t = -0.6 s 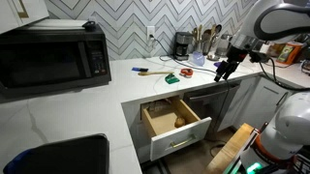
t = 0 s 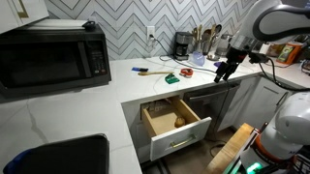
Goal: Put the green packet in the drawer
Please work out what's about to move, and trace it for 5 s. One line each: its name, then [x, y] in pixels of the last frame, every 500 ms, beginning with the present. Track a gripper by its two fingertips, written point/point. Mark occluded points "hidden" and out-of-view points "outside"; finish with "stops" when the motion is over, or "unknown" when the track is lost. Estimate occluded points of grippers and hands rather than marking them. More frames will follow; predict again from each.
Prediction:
gripper: [223, 80]/[216, 82] [216, 76]/[203, 76] [195, 71]/[181, 69] [179, 70]/[167, 65] [174, 74]/[165, 68] [175, 73]/[165, 67] [174, 74]/[165, 68] [172, 77]/[168, 73] [170, 75]/[170, 75] [170, 74]/[170, 74] [173, 69]/[173, 68]

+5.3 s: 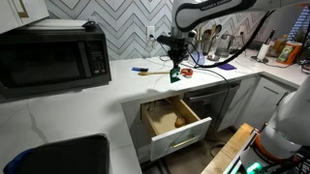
green packet: [175, 74] [174, 84] [171, 90] [171, 95] [171, 105] [170, 115] [170, 121] [171, 121] [169, 121] stops
gripper: [176, 68]/[176, 68] [176, 76]/[176, 76] [172, 81]/[172, 81] [172, 85]/[172, 85] [171, 99]/[171, 99] [170, 109]/[170, 109] [168, 117]/[168, 117] [169, 116]/[169, 116] [168, 114]/[167, 111] [167, 116]/[161, 107] [166, 105]/[156, 96]

